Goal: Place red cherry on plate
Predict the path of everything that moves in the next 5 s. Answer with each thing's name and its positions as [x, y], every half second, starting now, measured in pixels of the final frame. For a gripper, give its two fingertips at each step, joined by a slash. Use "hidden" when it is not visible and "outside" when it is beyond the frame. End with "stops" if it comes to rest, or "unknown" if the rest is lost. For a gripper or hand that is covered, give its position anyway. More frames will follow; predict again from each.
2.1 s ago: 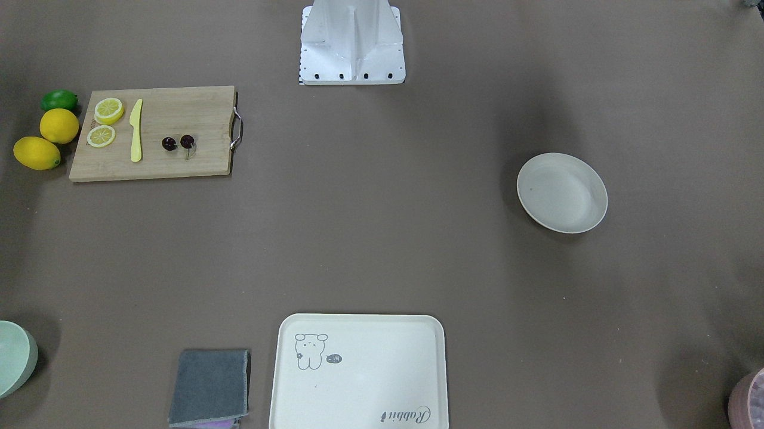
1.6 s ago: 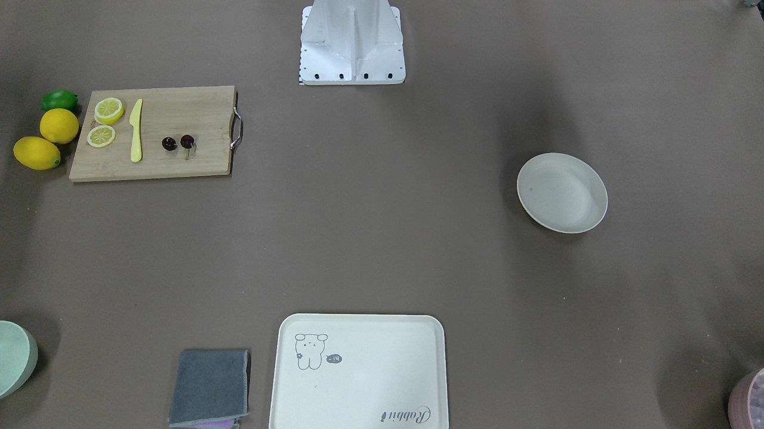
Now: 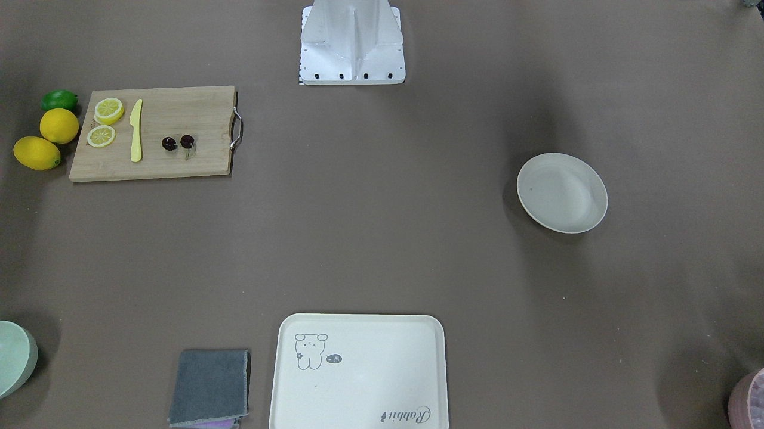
robot's left gripper: outside outside outside outside outside outside/[747, 166] [696, 192]/[657, 189] [645, 209]/[610, 204] [634, 210]/[601, 203] [619, 208]/[587, 200] [600, 203]/[582, 198]

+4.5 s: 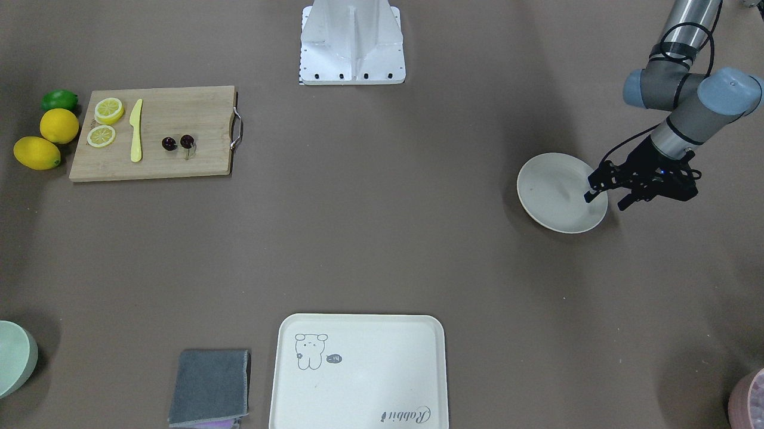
round white plate: [562, 193] [556, 192] [549, 191] [517, 188] [452, 181] [388, 174] [347, 172] [355, 180] [361, 186] [366, 189] [366, 189]
robot's left gripper: [617, 208]/[586, 200] [598, 201]/[582, 197] [585, 193]/[584, 193] [584, 206]/[582, 205] [527, 225]/[525, 224] [419, 180]/[417, 179] [387, 165]/[386, 165] [394, 172]/[393, 172] [411, 181]/[409, 181] [419, 176]/[394, 175] [441, 184]/[401, 178]

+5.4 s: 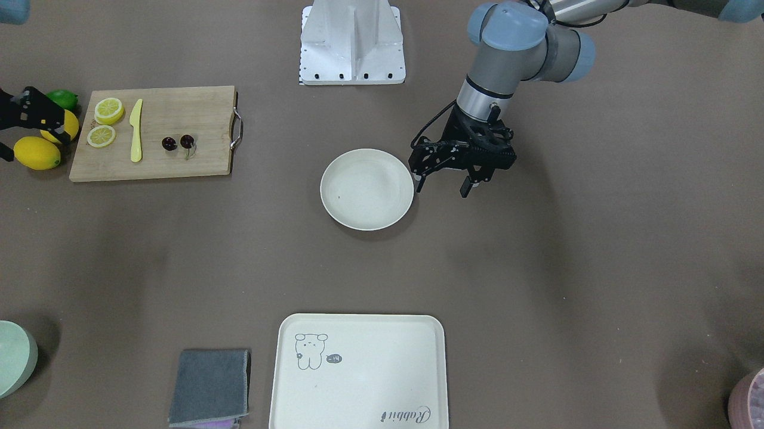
pair of dark red cherries: [179, 144] [179, 144] [179, 144] [179, 144] [179, 144] [179, 144] [179, 145] [203, 146] [253, 148] [303, 150] [344, 161]
robot's left gripper: [461, 195]/[419, 190] [488, 205]/[445, 204] [503, 207]/[460, 208] [510, 205]/[467, 207] [507, 204]/[465, 205] [507, 203]/[465, 204] [507, 203]/[465, 204] [506, 203]/[464, 203] [505, 202]/[463, 203] [510, 204]/[468, 206] [515, 206]/[474, 208]
robot's right gripper: [66, 142]/[13, 157] [133, 138]/[89, 160] [166, 146]/[129, 171] [174, 136]/[141, 163] [175, 129]/[144, 156] [179, 131]/[152, 154] [177, 141]/[163, 153] [177, 144]/[168, 151] [207, 139]/[198, 147] [289, 143]/[279, 150] [348, 159]/[338, 165]

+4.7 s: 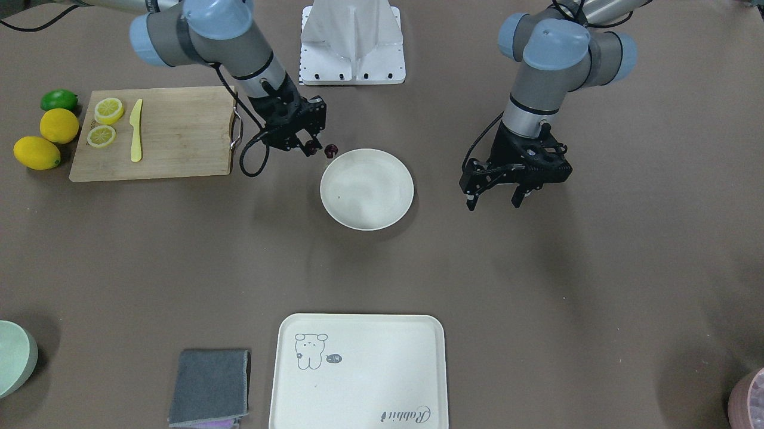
pair of dark red cherries: [321, 150] [357, 168] [362, 175] stops
robot's left gripper: [513, 205]/[471, 207] [517, 205]/[476, 208] [520, 205]/[480, 208] [525, 204]/[484, 208] [575, 200]/[531, 198] [698, 192]/[648, 185] outside/[760, 168] outside stops
robot's right gripper: [318, 148]/[308, 154] [357, 165]/[346, 170] [362, 170]/[349, 176] [377, 161]/[342, 176] [336, 151]/[290, 164] [199, 178]/[145, 190] outside outside outside outside outside

